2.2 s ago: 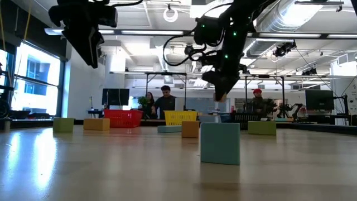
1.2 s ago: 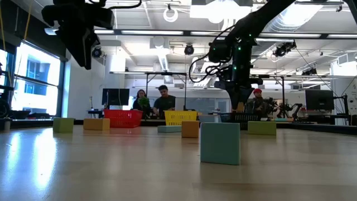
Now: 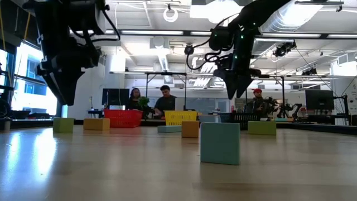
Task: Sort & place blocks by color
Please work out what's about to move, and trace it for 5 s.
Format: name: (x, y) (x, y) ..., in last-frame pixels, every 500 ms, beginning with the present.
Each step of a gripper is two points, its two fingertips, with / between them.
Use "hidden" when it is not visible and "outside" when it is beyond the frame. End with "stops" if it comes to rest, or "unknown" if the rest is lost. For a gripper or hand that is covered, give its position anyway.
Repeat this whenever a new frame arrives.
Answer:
green cube block: (63, 125) (63, 125) (64, 125) (70, 122) (91, 105) (119, 84) (120, 87) hidden hidden hidden hidden
robot's left gripper: (66, 106)/(73, 107) (67, 114)/(74, 116) (65, 125)/(71, 127) (76, 125)/(78, 126) (104, 102)/(105, 102) (124, 80)/(127, 81) (119, 87)/(123, 87) (124, 104)/(128, 104) (125, 106)/(130, 107) (129, 97)/(136, 96) (119, 85)/(123, 81)
robot's right gripper: (230, 99)/(237, 98) (229, 98)/(236, 97) (229, 99)/(235, 97) (223, 97)/(229, 97) (206, 90)/(211, 91) (191, 80)/(196, 82) (174, 63)/(178, 65) (171, 60)/(174, 63) (173, 74)/(174, 77) (171, 69)/(171, 71) (179, 91)/(176, 92)

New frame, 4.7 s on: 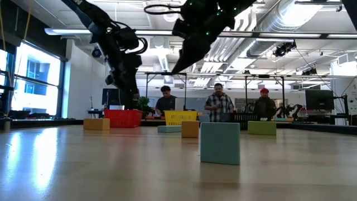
flat blue block: (170, 129) (170, 129) (170, 129) (170, 129) (170, 129) (173, 120) (176, 104) (181, 94) (184, 105) hidden hidden
robot's left gripper: (128, 93)/(133, 91) (115, 78)/(119, 74) (113, 72)/(117, 67) (113, 72)/(117, 67) (113, 72)/(117, 67) (113, 72)/(117, 67) (114, 71)/(117, 68) (114, 71)/(113, 67) (110, 74)/(107, 73) (105, 89)/(99, 89) (103, 103)/(95, 104)
robot's right gripper: (174, 73)/(172, 74) (178, 101)/(173, 100) (172, 115)/(166, 112) (174, 129)/(168, 125) (177, 134)/(174, 132) (172, 129)/(171, 129) (163, 92)/(165, 93) (175, 92)/(179, 93) (177, 104)/(181, 105) (176, 105)/(183, 107) (178, 87)/(184, 90)

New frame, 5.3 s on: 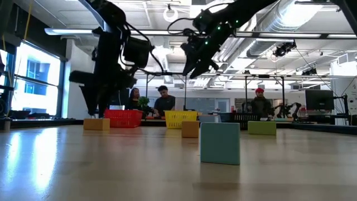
long orange block: (96, 124) (96, 124) (96, 124) (122, 119) (157, 105) (177, 91) (195, 76) (199, 71) (201, 70) (202, 68) (216, 71)
robot's left gripper: (101, 113)/(94, 114) (99, 122)/(92, 125) (100, 126)/(97, 127) (127, 121)/(124, 121) (162, 108)/(161, 108) (186, 92)/(185, 92) (198, 78)/(198, 78) (203, 70)/(204, 70) (203, 70)/(204, 70) (201, 73)/(203, 72) (183, 86)/(187, 89)
robot's right gripper: (183, 75)/(190, 77) (187, 63)/(193, 66) (188, 61)/(193, 64) (188, 55)/(190, 59) (188, 51)/(188, 55) (192, 54)/(192, 58) (199, 57)/(198, 61) (203, 59)/(202, 63) (203, 61)/(203, 62) (203, 62)/(204, 63) (213, 67)/(215, 67)

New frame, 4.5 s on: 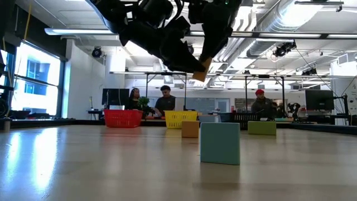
long orange block: (202, 68) (216, 71) (230, 75) (240, 90) (242, 102) (240, 109) (240, 111) (240, 111) (240, 111) (238, 112) hidden
robot's left gripper: (201, 73)/(203, 72) (183, 86)/(187, 89) (171, 97)/(174, 102) (166, 102)/(165, 108) (154, 104)/(152, 112) (137, 109)/(131, 117) (126, 90)/(121, 96) (126, 74)/(122, 79) stops
robot's right gripper: (203, 62)/(204, 63) (213, 67)/(215, 67) (229, 72)/(232, 70) (238, 85)/(242, 85) (237, 102)/(240, 103) (232, 102)/(238, 103) (233, 91)/(239, 91) (234, 93)/(240, 94) (231, 105)/(238, 105) stops

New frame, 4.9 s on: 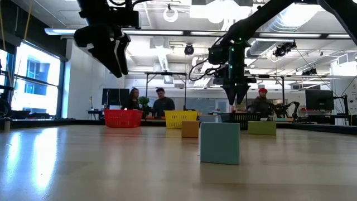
long green block: (262, 128) (262, 128) (262, 128) (262, 128) (262, 128) (253, 127) (243, 126) (220, 112) (193, 90) (174, 70) (166, 62)
robot's left gripper: (127, 74)/(122, 78) (123, 77)/(117, 80) (121, 78)/(115, 80) (119, 79)/(112, 80) (120, 79)/(112, 80) (120, 79)/(112, 80) (116, 97)/(106, 100) (132, 96)/(125, 96) (153, 76)/(150, 74) (161, 65)/(160, 60) (163, 61)/(162, 55)
robot's right gripper: (231, 105)/(238, 104) (242, 100)/(245, 100) (251, 95)/(252, 95) (259, 101)/(259, 100) (265, 126)/(264, 123) (265, 134)/(265, 133) (249, 133)/(249, 133) (221, 118)/(221, 118) (192, 95)/(193, 95) (173, 73)/(173, 74) (162, 64)/(162, 65)

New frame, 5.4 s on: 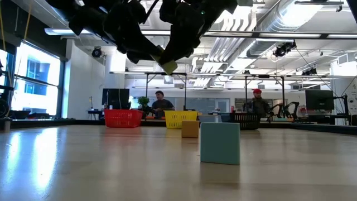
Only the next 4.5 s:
long green block: (164, 60) (152, 78) (136, 90) (126, 99) (124, 104) (127, 106) hidden hidden hidden hidden
robot's left gripper: (163, 60)/(162, 57) (155, 73)/(154, 72) (131, 84)/(133, 87) (121, 91)/(124, 93) (120, 96)/(123, 98) (122, 96)/(125, 98) (121, 94)/(126, 98) (128, 82)/(133, 85) (135, 59)/(138, 59) (130, 63)/(133, 64)
robot's right gripper: (161, 63)/(161, 64) (169, 70)/(170, 72) (200, 84)/(201, 87) (243, 87)/(242, 89) (305, 80)/(299, 84) outside outside outside outside outside

